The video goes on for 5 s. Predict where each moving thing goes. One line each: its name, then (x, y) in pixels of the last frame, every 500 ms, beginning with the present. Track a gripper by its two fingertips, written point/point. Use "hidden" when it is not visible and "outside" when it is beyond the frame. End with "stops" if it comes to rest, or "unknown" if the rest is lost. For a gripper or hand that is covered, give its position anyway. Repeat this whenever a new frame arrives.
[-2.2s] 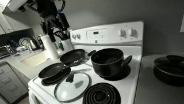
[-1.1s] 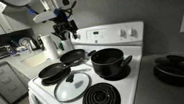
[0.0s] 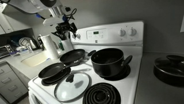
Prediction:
gripper: (76, 37)/(66, 38) (76, 34)/(67, 35) (71, 35)/(63, 35) (68, 30)/(59, 31) (68, 31)/(60, 31) (70, 32)/(62, 31) (71, 34)/(63, 33) (69, 32)/(61, 31) (71, 32)/(63, 31) stops

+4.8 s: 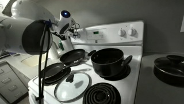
gripper: (71, 33)/(63, 32) (71, 33)/(64, 31) (71, 33)/(64, 30) (72, 34)/(66, 30) (72, 33)/(66, 30) (71, 31)/(64, 27) (70, 33)/(64, 29) stops

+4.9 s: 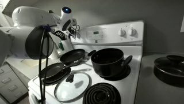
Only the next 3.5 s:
gripper: (71, 34)/(65, 30) (71, 33)/(65, 28) (71, 33)/(64, 29) (71, 33)/(65, 29) (71, 34)/(65, 30) (70, 35)/(64, 31) (66, 35)/(59, 32) (67, 33)/(59, 32)

